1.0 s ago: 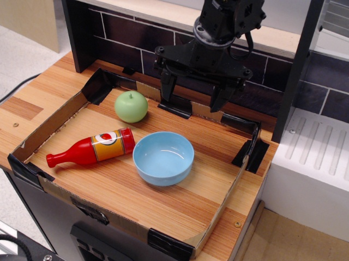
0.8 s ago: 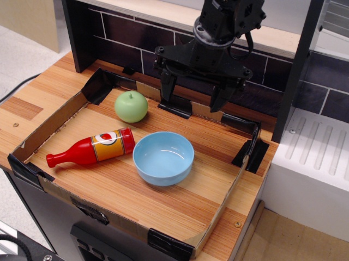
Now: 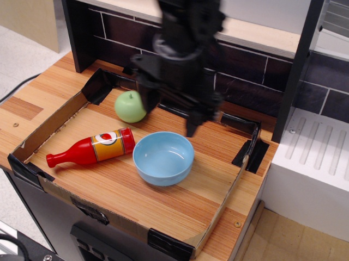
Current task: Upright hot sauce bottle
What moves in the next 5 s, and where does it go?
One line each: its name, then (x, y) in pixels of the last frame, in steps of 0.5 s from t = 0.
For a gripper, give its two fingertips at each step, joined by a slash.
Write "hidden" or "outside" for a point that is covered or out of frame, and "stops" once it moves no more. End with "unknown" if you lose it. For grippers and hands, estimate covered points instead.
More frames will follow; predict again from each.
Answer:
red hot sauce bottle: (94, 149) (94, 149) (94, 149) (94, 149) (94, 149) (91, 146) (86, 140) (78, 133) (61, 121) (57, 130) (71, 133)
black gripper: (149, 111)/(191, 136) (96, 114)/(123, 144) (65, 129)/(81, 156) (62, 143)/(75, 166) (59, 157)/(68, 176) (52, 158)/(60, 175) (43, 151)/(50, 165) (30, 141)/(39, 154) (7, 117)/(21, 132) (6, 117)/(22, 133) (31, 115)/(49, 130)

